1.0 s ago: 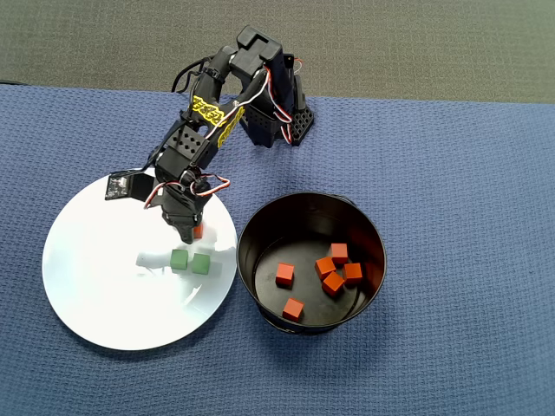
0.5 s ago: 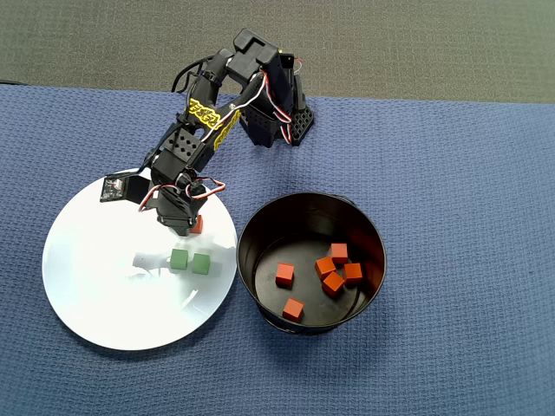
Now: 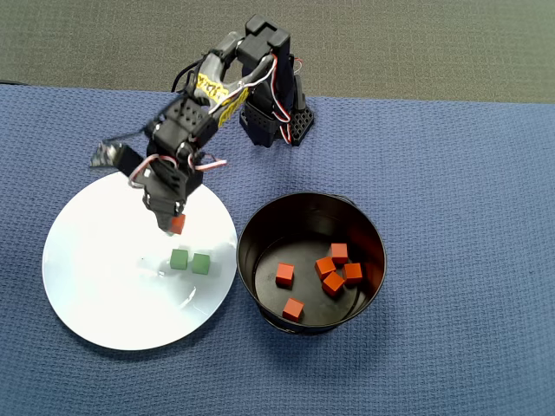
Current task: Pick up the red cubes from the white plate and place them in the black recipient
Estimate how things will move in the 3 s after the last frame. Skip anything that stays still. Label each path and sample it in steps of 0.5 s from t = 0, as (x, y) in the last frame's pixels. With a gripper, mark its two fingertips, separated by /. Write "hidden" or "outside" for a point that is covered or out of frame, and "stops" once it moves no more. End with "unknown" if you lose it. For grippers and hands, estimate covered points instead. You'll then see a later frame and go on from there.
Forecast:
red cube: (176, 224) (243, 253) (271, 276) (290, 298) (310, 320) stops
red cube: (352, 273) (352, 273) (349, 270) (346, 265) (343, 261) stops
gripper: (172, 220)/(171, 222) (205, 244)/(204, 246) (295, 253)/(302, 278) (166, 217)/(158, 227) (213, 229)/(213, 229) (250, 226)/(250, 226) (265, 213)/(265, 213)

